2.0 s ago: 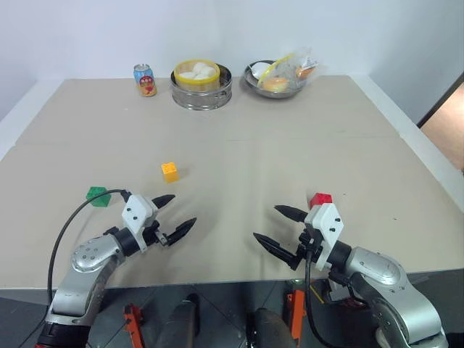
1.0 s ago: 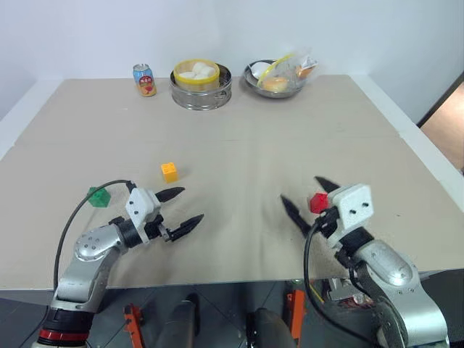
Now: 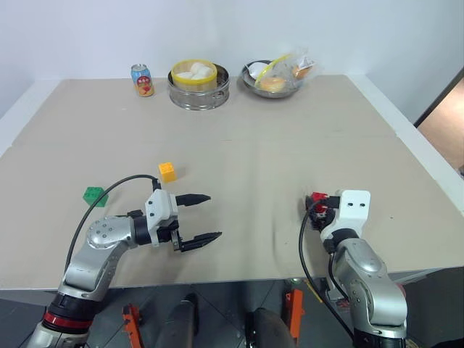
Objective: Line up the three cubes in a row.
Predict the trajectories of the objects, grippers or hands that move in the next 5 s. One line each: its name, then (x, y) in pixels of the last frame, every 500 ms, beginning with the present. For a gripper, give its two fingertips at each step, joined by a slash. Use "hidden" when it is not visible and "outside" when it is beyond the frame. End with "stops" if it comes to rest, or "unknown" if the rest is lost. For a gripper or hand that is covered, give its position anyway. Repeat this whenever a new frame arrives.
red cube: (319, 202) (276, 200) (244, 201) (242, 213) (241, 217) (244, 219) (244, 219) (243, 219) (242, 219) (239, 220) (238, 219)
green cube: (96, 196) (94, 198) (94, 199) (92, 199) (91, 199) (91, 199) (91, 199) (89, 200) (87, 201) (81, 203) (101, 203)
yellow cube: (167, 172) (166, 172) (165, 173) (164, 173) (164, 173) (163, 173) (163, 173) (162, 173) (160, 173) (155, 174) (155, 174)
left gripper: (211, 197)/(223, 233) (203, 202)/(215, 237) (195, 207)/(207, 241) (195, 206)/(207, 239) (195, 204)/(208, 237) (195, 204)/(208, 237) (168, 188)/(188, 212) (98, 179)/(132, 187) (67, 188)/(102, 192) (75, 194)/(103, 197) (100, 198)/(116, 204)
right gripper: (327, 196)/(307, 196) (279, 192)/(266, 200) (243, 191)/(236, 207) (240, 203)/(235, 220) (239, 207)/(236, 225) (237, 204)/(236, 235) (217, 194)/(214, 231) (212, 192)/(209, 231) (206, 187)/(203, 225) (212, 189)/(207, 226) (217, 189)/(212, 226)

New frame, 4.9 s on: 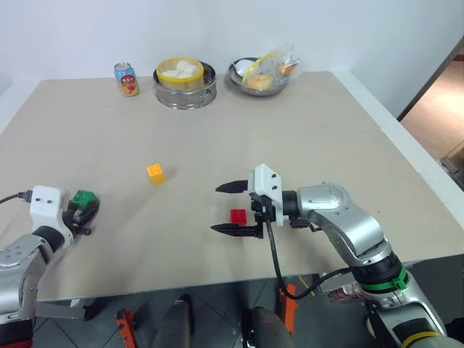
green cube: (83, 201) (173, 210) (194, 215) (199, 217) stops
left gripper: (82, 196)/(99, 200) (174, 203)/(184, 219) (196, 206)/(202, 224) (201, 207)/(206, 225) (204, 207)/(205, 234) (169, 183)/(179, 209) (143, 162)/(163, 181) (144, 158)/(162, 175) (147, 159)/(163, 178) (152, 162)/(165, 178) (160, 171)/(168, 185)
right gripper: (215, 190)/(210, 227) (225, 186)/(220, 223) (232, 188)/(225, 225) (234, 188)/(227, 225) (234, 188)/(227, 225) (236, 189)/(228, 226) (235, 186)/(227, 223) (236, 183)/(227, 220) (239, 186)/(229, 222) (241, 187)/(232, 225) (243, 188)/(234, 225)

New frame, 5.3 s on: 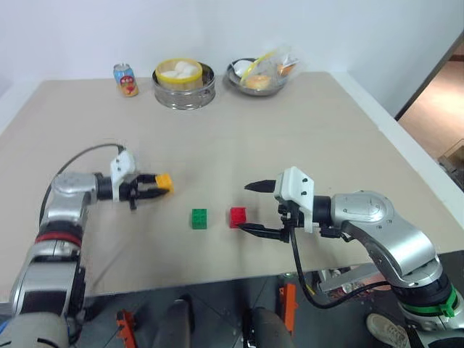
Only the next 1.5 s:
yellow cube: (165, 183) (166, 208) (165, 217) (163, 219)
left gripper: (164, 178)/(170, 191) (165, 200)/(171, 216) (165, 208)/(170, 225) (164, 209)/(167, 230)

